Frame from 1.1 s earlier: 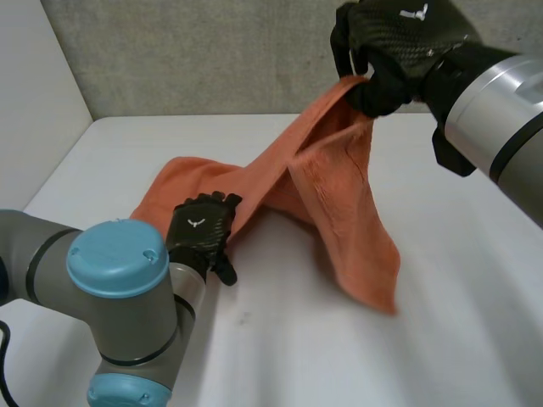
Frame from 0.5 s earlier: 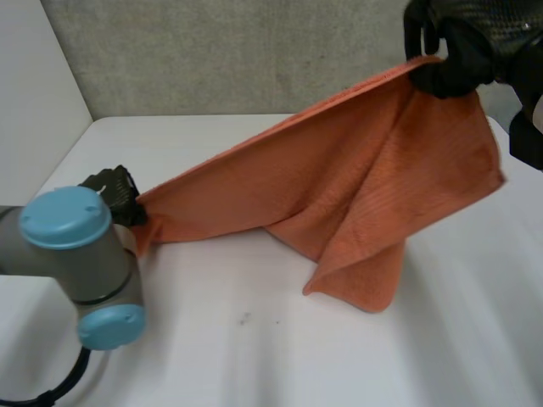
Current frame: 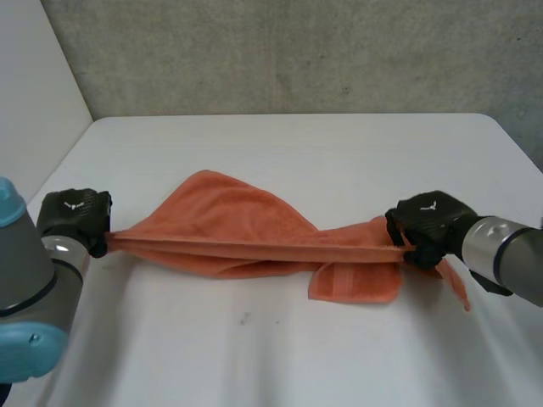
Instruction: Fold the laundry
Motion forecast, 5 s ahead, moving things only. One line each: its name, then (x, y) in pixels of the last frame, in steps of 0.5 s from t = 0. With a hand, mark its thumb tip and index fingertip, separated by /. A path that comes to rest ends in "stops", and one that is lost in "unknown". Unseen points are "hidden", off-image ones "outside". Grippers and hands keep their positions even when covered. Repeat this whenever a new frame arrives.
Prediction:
orange towel: (271, 239) (273, 227) (274, 214) (276, 202) (273, 195) (270, 197) (271, 209) (283, 227) (290, 227) (286, 222) (286, 222)
left robot hand: (102, 249)/(108, 227) (105, 224)/(111, 199) (107, 198)/(115, 171) (110, 172)/(118, 142) (101, 156)/(109, 129) (92, 167)/(99, 142) (84, 208)/(93, 185) (97, 240)/(109, 216) (137, 211)/(149, 174) (148, 199)/(161, 141) (127, 210)/(136, 132)
right robot hand: (407, 257)/(399, 242) (405, 257)/(397, 234) (403, 257)/(396, 226) (400, 258)/(395, 218) (412, 261)/(412, 224) (431, 248)/(436, 228) (467, 235)/(466, 220) (494, 219)/(483, 202) (455, 210)/(437, 178) (444, 201)/(424, 152) (462, 232)/(444, 182)

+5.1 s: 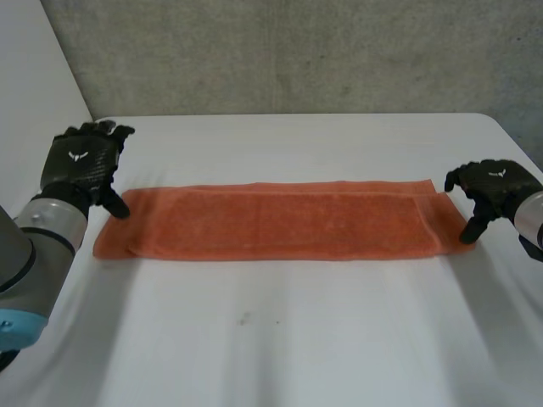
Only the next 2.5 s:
orange towel: (286, 222) (284, 220) (340, 233) (287, 234) (286, 237) (271, 239)
left robot hand: (123, 213)/(132, 131) (126, 241)/(126, 162) (128, 243)/(127, 161) (152, 242)/(155, 161) (221, 233)/(233, 153) (182, 234)/(188, 150)
right robot hand: (466, 238)/(448, 188) (463, 242)/(458, 223) outside (244, 245)/(226, 221) (355, 246)/(335, 188) (333, 201)/(316, 170)

